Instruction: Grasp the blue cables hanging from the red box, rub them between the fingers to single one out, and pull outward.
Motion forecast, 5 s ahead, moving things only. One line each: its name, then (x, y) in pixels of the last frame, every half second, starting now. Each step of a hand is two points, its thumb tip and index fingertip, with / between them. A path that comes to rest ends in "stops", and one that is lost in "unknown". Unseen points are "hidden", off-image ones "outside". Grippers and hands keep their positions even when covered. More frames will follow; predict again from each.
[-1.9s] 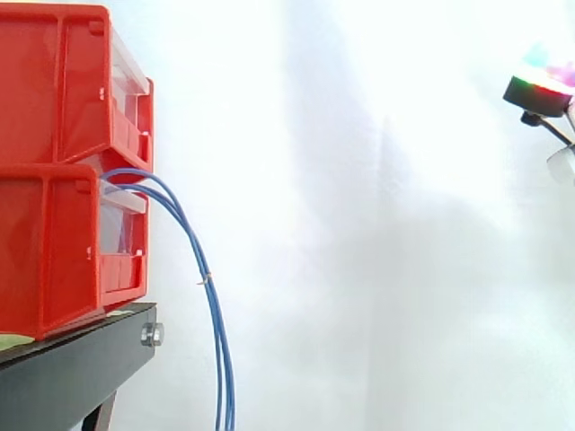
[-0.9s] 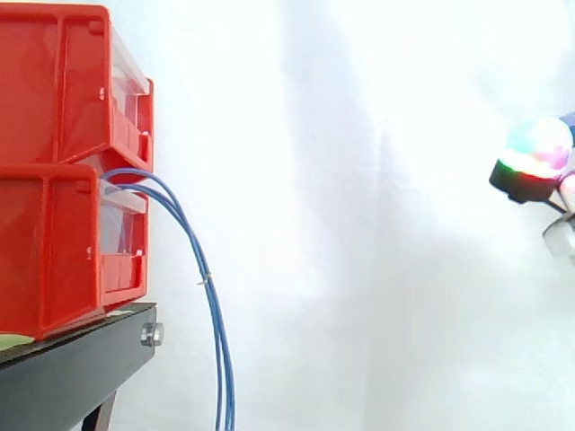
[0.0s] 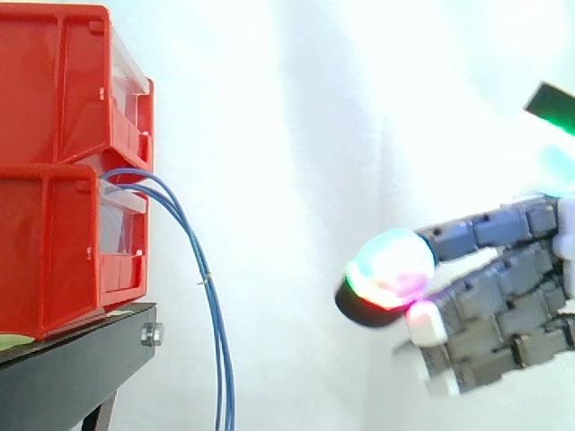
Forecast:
blue cable with twist tie: (206, 275) (206, 275) (206, 275) (205, 275) (203, 275) (205, 275) (212, 274) (220, 274) stops
blue cable: (208, 274) (208, 274) (208, 274) (208, 274) (206, 274) (207, 274) (215, 273) stops
robot hand with glowing fingertips: (545, 162)/(393, 260) (497, 156)/(351, 239) (428, 233)/(297, 299) (350, 312)/(232, 364) (319, 310)/(201, 355) (299, 324)/(191, 357) (275, 309)/(189, 330) (250, 295)/(187, 303) (244, 275)/(184, 292) (250, 292)/(190, 326) (254, 303)/(197, 336)

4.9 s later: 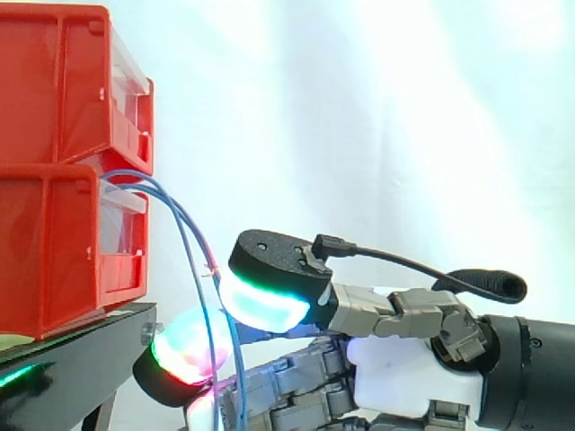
blue cable: (192, 264) (193, 264) (193, 263) (194, 263) (191, 265) (187, 266) (184, 268) (182, 268) (176, 269) (171, 269) (171, 269)
blue cable with twist tie: (216, 275) (224, 272) (232, 270) (241, 268) (246, 263) (252, 259) (257, 251) (260, 237) (254, 245) (253, 254) (261, 251)
blue cable: (217, 274) (226, 271) (235, 269) (243, 267) (249, 262) (254, 258) (260, 251) (265, 238) (262, 245) (258, 252) (264, 250)
robot hand with glowing fingertips: (253, 305)/(196, 339) (258, 294)/(202, 322) (263, 283)/(209, 305) (268, 272)/(216, 287) (274, 261)/(223, 284) (279, 250)/(231, 282) (282, 233)/(235, 272) (274, 204)/(228, 244) (276, 225)/(228, 257) (279, 265)/(232, 276) (290, 262)/(234, 267)

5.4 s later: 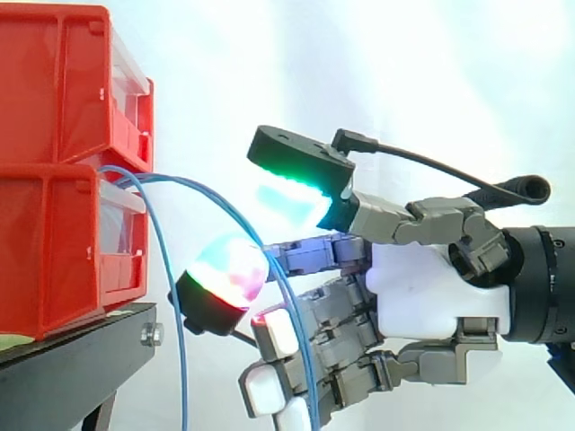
blue cable with twist tie: (262, 248) (263, 253) (266, 261) (270, 265) (274, 257) (280, 250) (285, 240) (289, 228) stops
blue cable: (264, 246) (266, 252) (269, 260) (273, 264) (278, 254) (283, 249) (288, 239) (292, 227) (294, 224) (294, 230) (296, 229)
robot hand with glowing fingertips: (277, 206)/(234, 262) (281, 221)/(242, 274) (297, 243)/(253, 295) (309, 256)/(262, 309) (304, 250)/(262, 291) (312, 268)/(261, 275) (312, 253)/(261, 260) (302, 212)/(263, 246) (302, 189)/(265, 242) (306, 202)/(267, 252) (309, 216)/(270, 249)

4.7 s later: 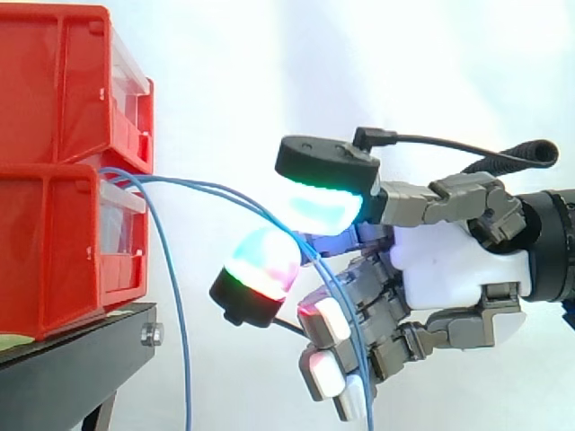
blue cable with twist tie: (289, 233) (290, 226) (295, 226) (293, 230) (297, 229) (295, 231) (293, 227) (293, 220) (294, 212) (298, 211) (300, 209)
blue cable: (293, 233) (298, 227) (299, 226) (297, 232) (314, 237) (298, 226) (294, 221) (297, 217) (300, 213) (304, 209) (306, 207)
robot hand with glowing fingertips: (307, 212)/(268, 257) (311, 219)/(271, 244) (309, 193)/(274, 246) (304, 214)/(277, 252) (309, 212)/(279, 244) (322, 231)/(280, 249) (336, 246)/(278, 251) (333, 233)/(278, 243) (320, 202)/(281, 231) (331, 224)/(279, 222) (335, 226)/(278, 218)

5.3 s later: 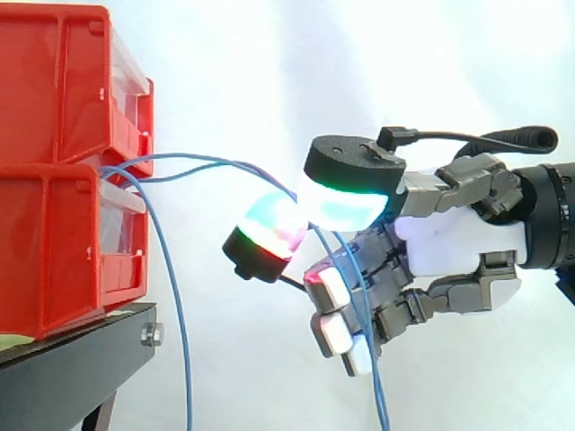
blue cable with twist tie: (300, 208) (300, 210) (297, 214) (287, 235) (280, 248) (279, 245) (284, 243) (291, 237) (294, 234) (295, 232) (298, 230)
blue cable: (306, 206) (306, 208) (305, 211) (299, 238) (295, 256) (299, 257) (313, 261) (328, 256) (327, 241) (326, 235) (337, 241)
robot hand with glowing fingertips: (330, 210)/(279, 219) (328, 209)/(279, 221) (328, 220)/(276, 224) (339, 238)/(291, 260) (347, 253)/(305, 285) (346, 259)/(307, 285) (347, 258)/(307, 280) (352, 245)/(312, 269) (360, 224)/(325, 261) (373, 224)/(330, 258) (383, 254)/(329, 258)

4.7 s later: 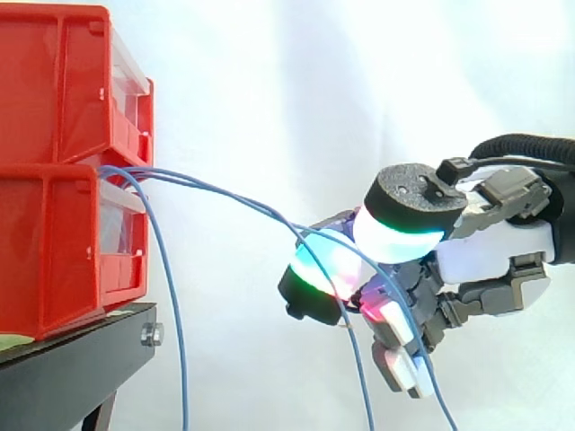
blue cable with twist tie: (295, 232) (300, 229) (304, 224) (307, 220) (305, 218) (290, 230) (286, 235) (289, 236) (291, 235) (293, 226) (293, 219)
blue cable: (326, 235) (345, 244) (350, 248) (353, 251) (351, 249) (341, 249) (338, 249) (340, 248) (344, 248) (329, 237) (323, 233)
robot hand with glowing fingertips: (387, 242)/(330, 258) (380, 262)/(329, 259) (377, 257)/(326, 259) (374, 253)/(324, 259) (374, 249)/(324, 259) (372, 232)/(324, 259) (375, 233)/(326, 258) (382, 247)/(329, 258) (386, 259)/(330, 258) (377, 256)/(326, 259) (374, 250)/(324, 259)

